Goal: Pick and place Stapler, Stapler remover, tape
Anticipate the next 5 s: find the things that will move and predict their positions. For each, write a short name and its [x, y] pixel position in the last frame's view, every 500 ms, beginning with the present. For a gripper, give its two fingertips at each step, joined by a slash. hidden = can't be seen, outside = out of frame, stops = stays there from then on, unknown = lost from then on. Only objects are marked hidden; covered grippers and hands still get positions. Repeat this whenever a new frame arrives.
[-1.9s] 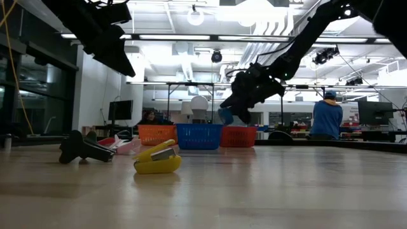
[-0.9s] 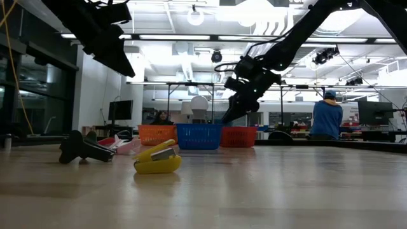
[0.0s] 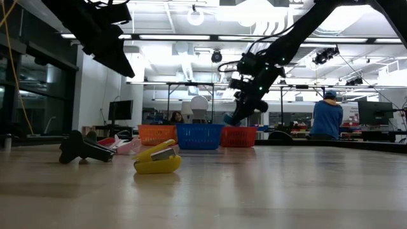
blue tape roll: [231, 120] [231, 109] [237, 121] [236, 122] [236, 124] stops
robot's left gripper: [128, 73]/[134, 75] [129, 73]/[134, 75] [129, 73]/[134, 74] [130, 72]/[135, 74] [128, 73]/[134, 75] [119, 82]/[127, 84] [107, 111]/[116, 114] [101, 129]/[111, 132] [105, 136]/[113, 137] [109, 133]/[117, 130] [102, 144]/[110, 145]
robot's right gripper: [232, 123]/[232, 122] [237, 113]/[236, 113] [239, 122]/[239, 122] [240, 122]/[238, 121] [239, 109]/[237, 108] [244, 90]/[243, 92] [252, 91]/[251, 93] [261, 83]/[261, 83] [269, 86]/[268, 85] [270, 88]/[270, 88] [272, 90]/[270, 90]

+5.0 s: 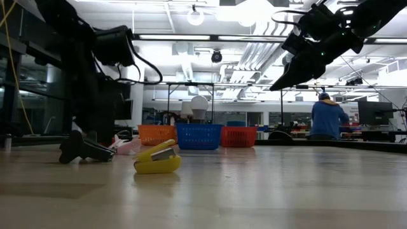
red staple remover: [108, 144] [108, 144] [123, 144] [149, 144] [148, 146] [148, 146] [148, 146] [148, 146] [172, 124] [186, 116] [193, 119]
robot's left gripper: [102, 144]/[110, 145] [106, 147]/[111, 148] [125, 137]/[127, 137] [168, 104]/[169, 104] [153, 115]/[154, 116] [149, 138]/[148, 144] [148, 146]/[148, 150] [146, 149]/[146, 150] [172, 120]/[172, 121] [196, 105]/[197, 105] [198, 119]/[199, 120]

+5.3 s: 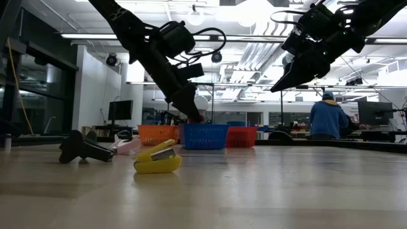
robot's left gripper: [197, 118]/[199, 120] [199, 116]/[203, 117] [197, 113]/[200, 115] [184, 110]/[187, 112] [168, 113]/[172, 114] [156, 123]/[159, 124] [132, 128]/[136, 129] [124, 130]/[130, 130] [112, 122]/[121, 122] [101, 114]/[115, 111] [101, 146]/[123, 142]
robot's right gripper: [273, 91]/[271, 92] [274, 91]/[271, 92] [274, 91]/[272, 93] [275, 92]/[272, 93] [275, 92]/[272, 93] [275, 93]/[273, 94] [276, 93]/[273, 94] [276, 92]/[273, 94] [278, 94]/[275, 96] [281, 99]/[279, 100] [285, 106]/[282, 107]

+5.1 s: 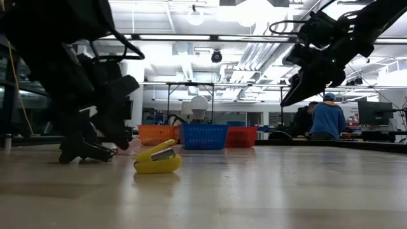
pink stapler: [127, 146] [127, 146] [127, 146] [135, 130] [143, 114] [150, 115] [157, 120] [163, 125] [166, 127] hidden hidden
robot's left gripper: [105, 151]/[128, 148] [120, 151]/[142, 150] [127, 153]/[137, 154] [128, 146]/[134, 147] [141, 116]/[146, 117] [157, 110]/[161, 110] [158, 121]/[162, 121] [161, 124]/[165, 123] [160, 125]/[165, 124] [162, 117]/[172, 115] [151, 101]/[160, 100]
robot's right gripper: [285, 105]/[281, 106] [283, 100]/[278, 101] [284, 99]/[278, 101] [284, 99]/[278, 101] [271, 90]/[268, 90] [269, 90]/[268, 91] stops

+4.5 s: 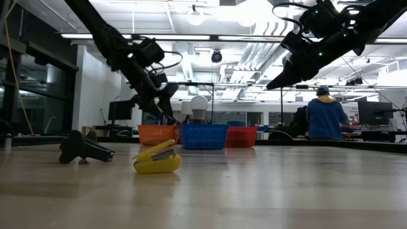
black stapler: [85, 148] [85, 148] [85, 148] [85, 148] [85, 148] [85, 148] [85, 148] [85, 148] [85, 148] [96, 144] [120, 125]
robot's left gripper: [162, 117]/[172, 115] [151, 101]/[160, 100] [142, 97]/[147, 95] [134, 93]/[134, 88] [133, 97]/[131, 89] [127, 108]/[119, 92] [117, 102]/[99, 85] [115, 129]/[94, 122] [100, 158]/[76, 163] [85, 162]/[78, 164] [126, 135]/[125, 136]
robot's right gripper: [266, 89]/[267, 89] [267, 89]/[267, 90] [270, 89]/[268, 92] [272, 91]/[270, 94] [277, 93]/[274, 97] [285, 98]/[281, 103] [303, 104]/[296, 108] [326, 96]/[316, 102] [343, 88]/[331, 95] [336, 86]/[324, 90] [323, 98]/[316, 96]

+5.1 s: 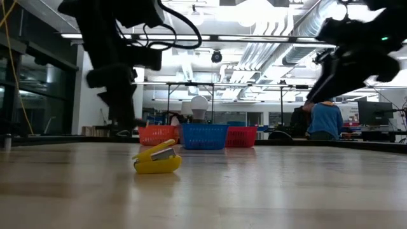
black stapler: [127, 120] [151, 101] [159, 112] [162, 119] [163, 121] [164, 123] [165, 124] hidden hidden hidden hidden
robot's left gripper: [134, 124]/[133, 126] [152, 103]/[154, 106] [157, 109]/[161, 109] [159, 119]/[163, 119] [156, 123]/[161, 123] [153, 123]/[165, 123] [157, 117]/[170, 116] [154, 100]/[165, 99] [119, 94]/[127, 92] [89, 84]/[87, 76] [85, 81]/[84, 73]
robot's right gripper: [314, 103]/[309, 100] [280, 99]/[279, 98] [274, 99]/[274, 98] [266, 107]/[266, 106] [262, 117]/[263, 116] stops

